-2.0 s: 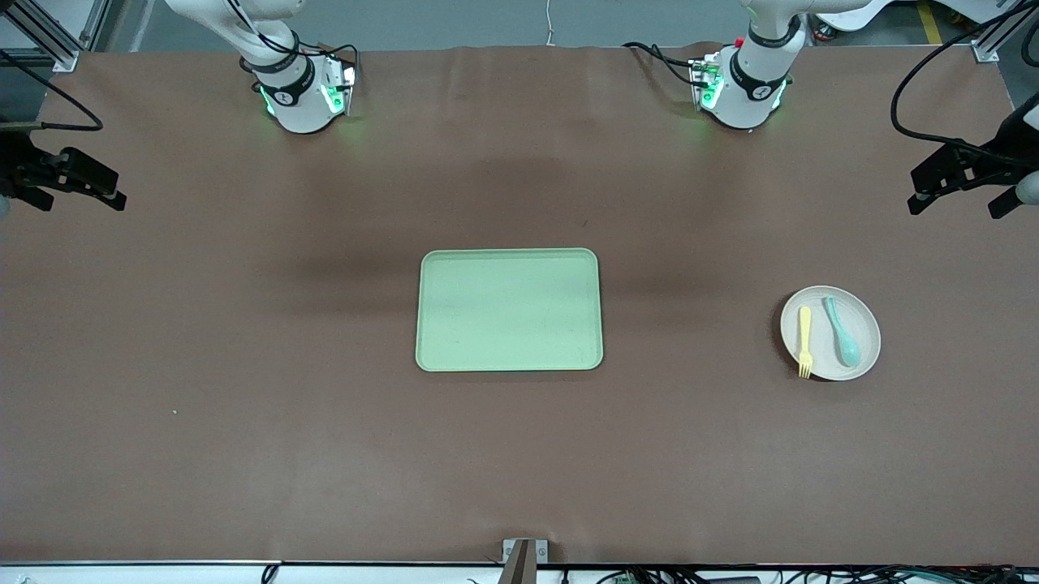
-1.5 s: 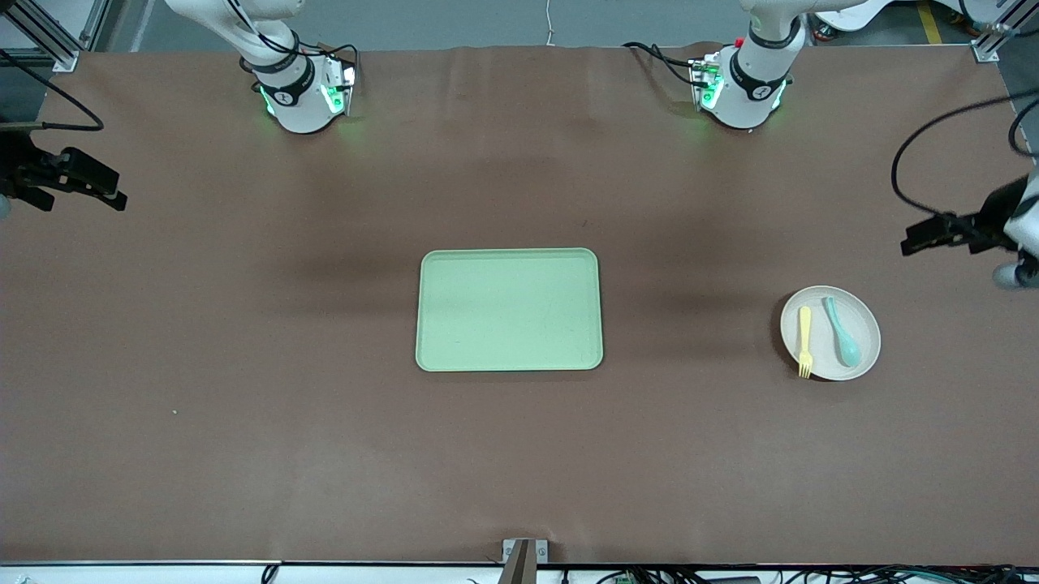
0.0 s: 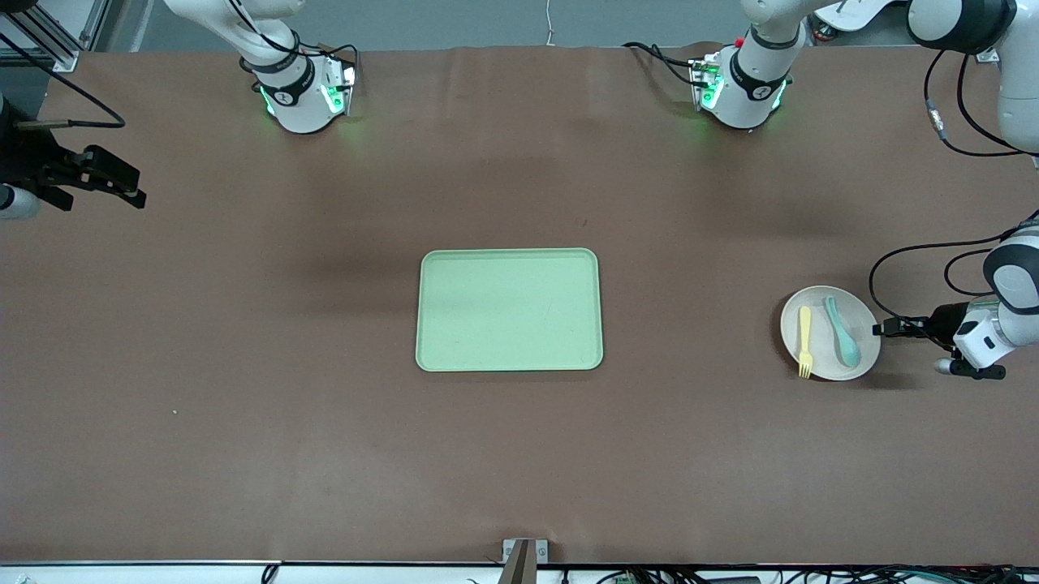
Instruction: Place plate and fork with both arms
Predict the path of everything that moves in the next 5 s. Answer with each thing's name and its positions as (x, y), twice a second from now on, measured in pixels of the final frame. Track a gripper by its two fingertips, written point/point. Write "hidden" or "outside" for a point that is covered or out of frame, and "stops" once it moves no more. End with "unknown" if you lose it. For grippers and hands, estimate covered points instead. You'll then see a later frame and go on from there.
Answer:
round beige plate: (830, 333) (829, 333) (824, 333) (802, 336) (780, 339) (665, 339) (569, 330) (547, 320) stops
yellow fork: (805, 342) (805, 342) (799, 342) (776, 344) (752, 346) (640, 347) (542, 343) (521, 332) stops
teal spoon: (843, 333) (842, 333) (837, 333) (816, 338) (794, 342) (683, 339) (587, 329) (565, 320) (563, 313) stops
robot's left gripper: (874, 332)/(887, 333) (869, 333)/(877, 335) (869, 335)/(872, 335) (868, 347)/(869, 347) (831, 348)/(832, 349) (718, 340)/(720, 341) (615, 326)/(617, 326) (593, 317)/(594, 317) (591, 310)/(593, 310) (590, 309)/(593, 309) (611, 336)/(646, 337)
robot's right gripper: (73, 204)/(141, 202) (74, 204)/(142, 202) (81, 205)/(148, 203) (137, 220)/(201, 217) (237, 236)/(294, 233) (327, 248)/(380, 246) (413, 266)/(461, 268) (438, 284)/(483, 287) (464, 289)/(508, 291) (494, 299)/(533, 300) (505, 313)/(543, 311)

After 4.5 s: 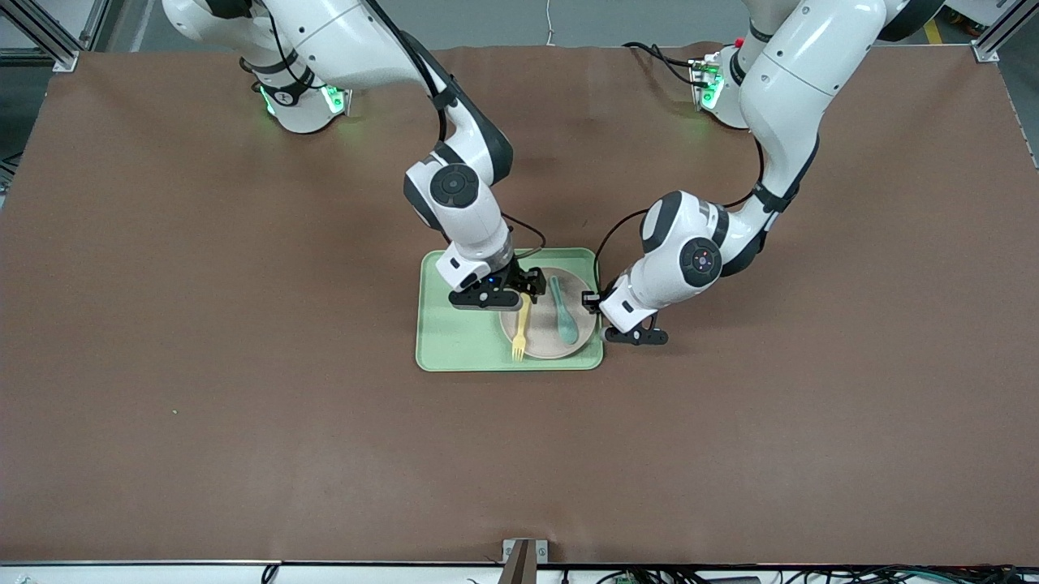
yellow fork: (521, 324) (521, 324) (521, 324) (520, 325) (514, 325) (511, 326) (517, 328) (496, 328) (460, 328) (434, 326) (437, 321)
teal spoon: (563, 311) (563, 311) (563, 311) (562, 313) (555, 321) stops
robot's left gripper: (590, 309)/(593, 309) (609, 335)/(643, 335) (716, 368)/(759, 364) (813, 328)/(865, 321) (849, 238)/(909, 234) (866, 222)/(931, 221) (869, 238)/(937, 241) (872, 234)/(941, 239) (875, 238)/(945, 243) stops
robot's right gripper: (494, 299)/(533, 300) (505, 313)/(543, 311) (510, 310)/(546, 308) (512, 313)/(539, 311) (509, 312)/(529, 312) (513, 308)/(524, 308) (514, 309)/(524, 309) (516, 305)/(527, 306) (468, 306)/(480, 308) (431, 306)/(442, 307) (443, 293)/(453, 294)

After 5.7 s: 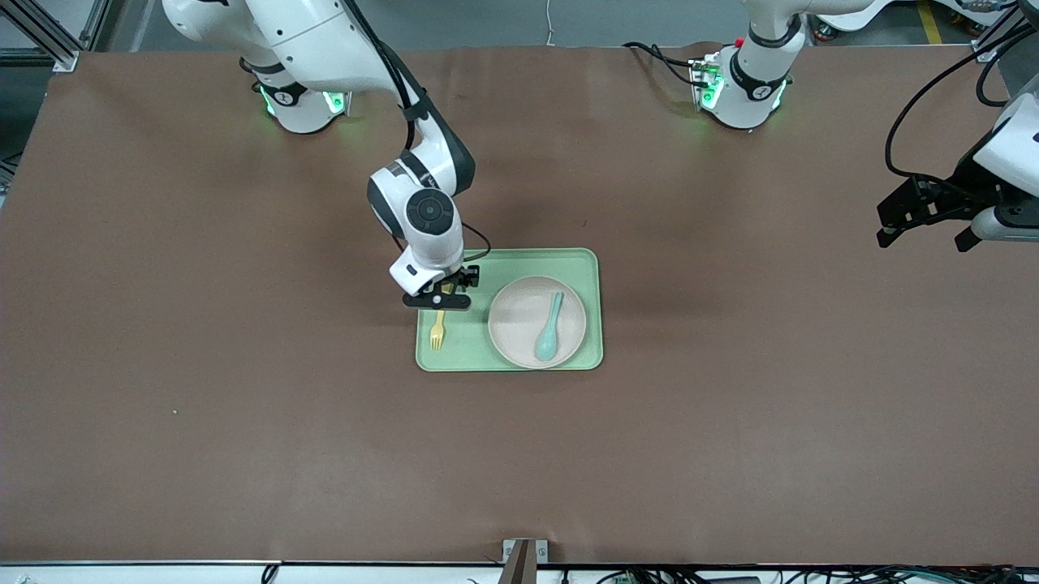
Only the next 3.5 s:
robot's right gripper: (427, 287)/(461, 288) (352, 273)/(401, 280) (187, 237)/(244, 241) (67, 202)/(127, 201) (24, 205)/(89, 205) (42, 209)/(111, 205) (46, 213)/(115, 208) (50, 215)/(119, 210)

